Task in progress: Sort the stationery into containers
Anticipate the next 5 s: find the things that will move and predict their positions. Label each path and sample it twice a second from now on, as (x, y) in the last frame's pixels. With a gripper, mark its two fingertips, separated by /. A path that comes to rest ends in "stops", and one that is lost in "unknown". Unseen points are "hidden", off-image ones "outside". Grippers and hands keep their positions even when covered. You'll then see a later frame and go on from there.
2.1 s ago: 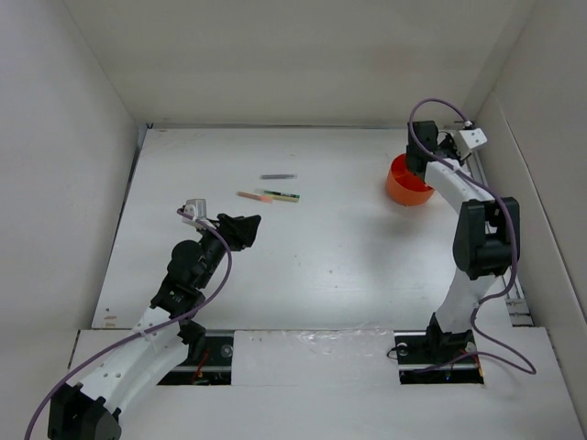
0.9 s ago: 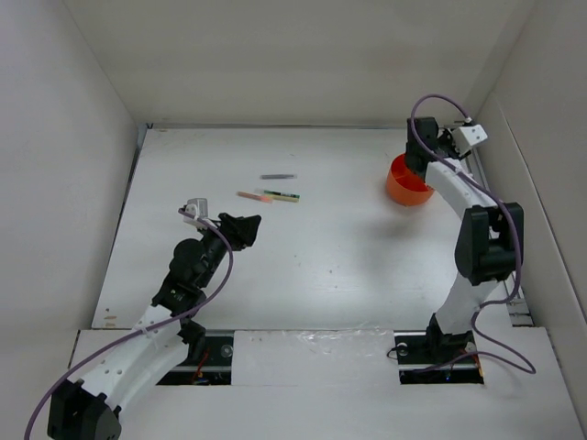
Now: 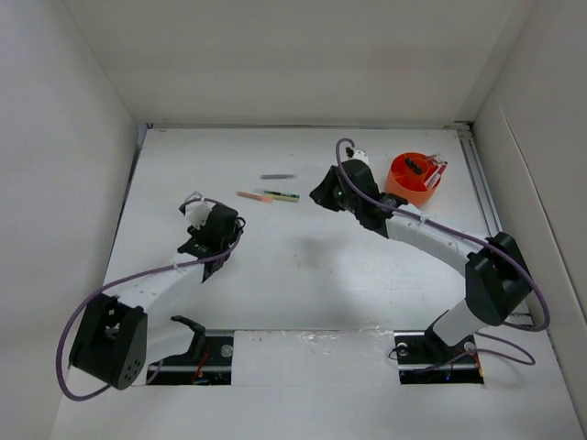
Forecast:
dark grey pen: hidden hidden (216, 230) (219, 228) (219, 228) hidden hidden hidden (287, 207) (302, 226) (302, 231)
left gripper: (229, 223)/(231, 241) (214, 219)/(211, 240) (214, 218)/(204, 241) (226, 222)/(214, 237) (229, 226)/(222, 235) (237, 226)/(235, 231) (242, 227)/(239, 232) (273, 232)/(274, 237) (283, 226)/(286, 230) (297, 239)/(297, 244) (298, 242)/(297, 247)
right gripper: (312, 192)/(310, 196) (306, 201)/(304, 206) (303, 208)/(300, 213) (303, 209)/(300, 214) (303, 209)/(300, 214) (302, 209)/(299, 214) (301, 209)/(298, 214) (299, 206)/(293, 216) (301, 198)/(293, 207) (293, 211)/(282, 222) (297, 208)/(292, 214)

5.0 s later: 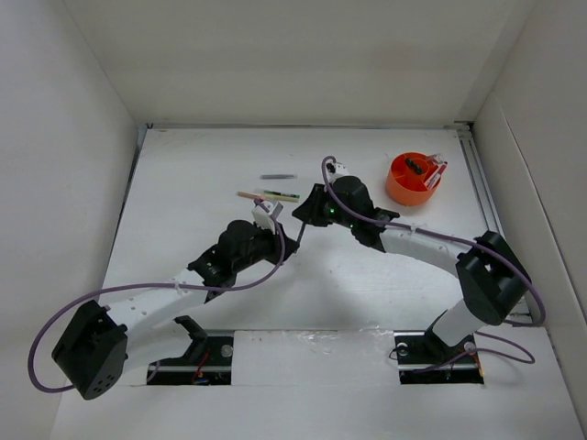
dark grey pen: (302, 231) (309, 226) (336, 205) (407, 177) (430, 168) hidden hidden hidden (437, 173) stops
left gripper: (298, 242)/(297, 247) (299, 243)/(301, 247) (287, 238)/(289, 242) (282, 235)/(284, 239) (275, 234)/(278, 237) (273, 234)/(275, 236) (273, 235)/(276, 237) (267, 235)/(272, 240) (273, 221)/(277, 232) (258, 200)/(254, 218) (251, 192)/(242, 212)
right gripper: (297, 208)/(292, 214) (304, 203)/(302, 207) (335, 183)/(334, 188) (413, 167)/(414, 173) (439, 159)/(440, 165) (436, 161)/(436, 167) (427, 162)/(430, 172) (430, 161)/(431, 172) (369, 177)/(373, 188) (342, 193)/(349, 202) (332, 198)/(341, 206)

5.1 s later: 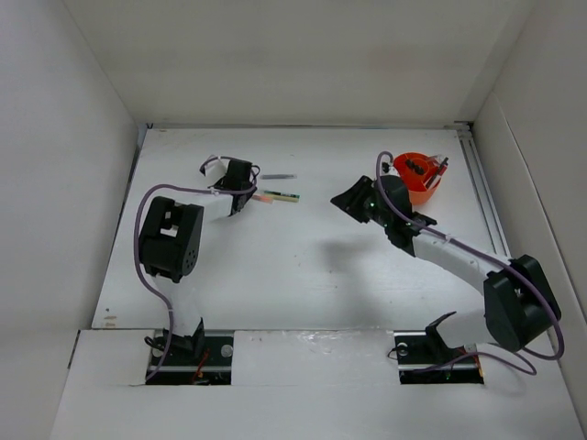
orange highlighter: (255, 196) (256, 196) (255, 196) (254, 199) (249, 208) (248, 226) (253, 243) (262, 244) (274, 239) (282, 241) (286, 245)
left gripper: (249, 191)/(238, 210) (254, 188)/(243, 202) (256, 188)/(246, 196) (255, 191)/(249, 197) (251, 200)/(245, 204) (252, 216)/(245, 220) (256, 230)/(250, 234) (265, 231)/(262, 236) (277, 227)/(276, 231) (286, 229)/(285, 234) (291, 235)/(290, 238)
right gripper: (330, 200)/(338, 206) (327, 203)/(335, 209) (327, 202)/(335, 208) (328, 199)/(337, 205) (329, 199)/(337, 205) (328, 199)/(336, 205) (314, 206)/(322, 210) (296, 217)/(304, 220) (284, 227)/(292, 231) (282, 227)/(289, 231) (287, 221)/(293, 225)

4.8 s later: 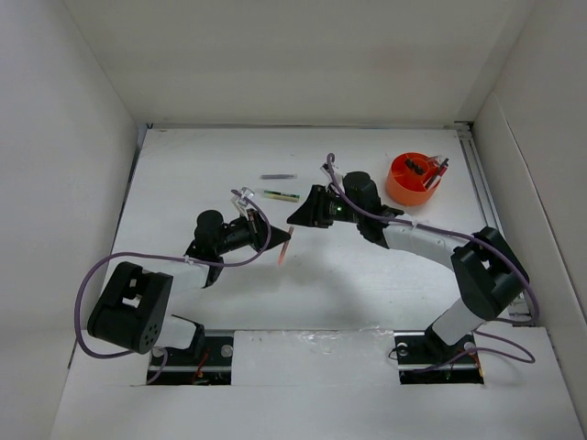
orange highlighter: (286, 246) (286, 245) (285, 243) (285, 242) (293, 230) (358, 190) (421, 159) (436, 164) (438, 166) (448, 160) (442, 165)
left gripper: (291, 235)/(290, 238) (291, 235)/(290, 238) (290, 232)/(289, 236) (291, 231)/(291, 236) (280, 220)/(288, 228) (280, 221)/(290, 230) stops
right gripper: (287, 220)/(293, 225) (285, 224)/(292, 227) (284, 226)/(291, 229) (284, 226)/(288, 228) (294, 213)/(295, 216) (365, 177)/(367, 181) (432, 153)/(433, 158) (442, 158)/(443, 164) (443, 161)/(444, 166) (456, 156)/(457, 161) (446, 165)/(446, 171)

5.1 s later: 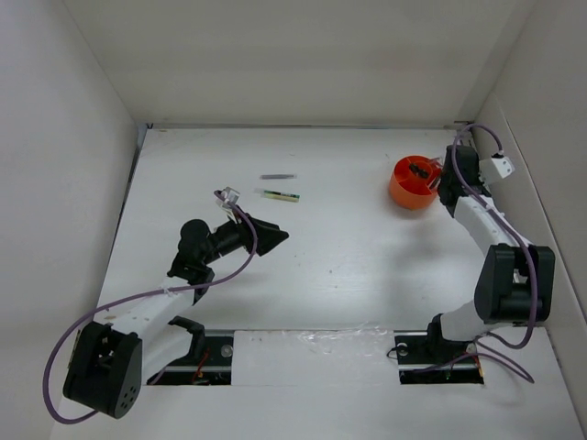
orange highlighter: (440, 166) hidden hidden hidden (437, 178) stops
left gripper: (279, 225)/(289, 235) (279, 226)/(289, 235) (277, 226)/(287, 233) (274, 226)/(278, 229) (263, 220)/(267, 225) (259, 212)/(264, 218) (259, 201)/(262, 209) (268, 169)/(276, 179) (273, 171)/(287, 176) stops
right gripper: (444, 167)/(444, 173) (435, 173)/(436, 181) (427, 167)/(426, 180) (396, 171)/(396, 179) (340, 192)/(343, 203) (331, 199)/(336, 207) (327, 203)/(334, 210) (330, 200)/(336, 209) (336, 194)/(343, 204) stops

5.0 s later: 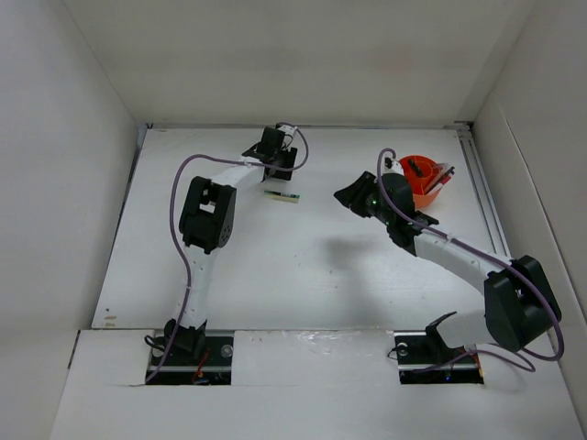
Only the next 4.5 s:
grey-purple highlighter: hidden (276, 175) (276, 173) (280, 170) (291, 205) (301, 210) (304, 213) stops
left gripper: (274, 174)/(290, 179) (273, 175)/(285, 177) (274, 175)/(282, 177) (278, 168)/(284, 170) (293, 196)/(294, 201) (303, 201)/(303, 206) (307, 205)/(306, 210) stops
right gripper: (334, 194)/(343, 204) (334, 195)/(343, 205) (331, 198)/(341, 207) (324, 198)/(338, 209) (310, 204)/(327, 214) (303, 207)/(321, 216) (305, 208)/(322, 217) (306, 208)/(320, 216) (309, 211)/(314, 214) (306, 205)/(312, 212)

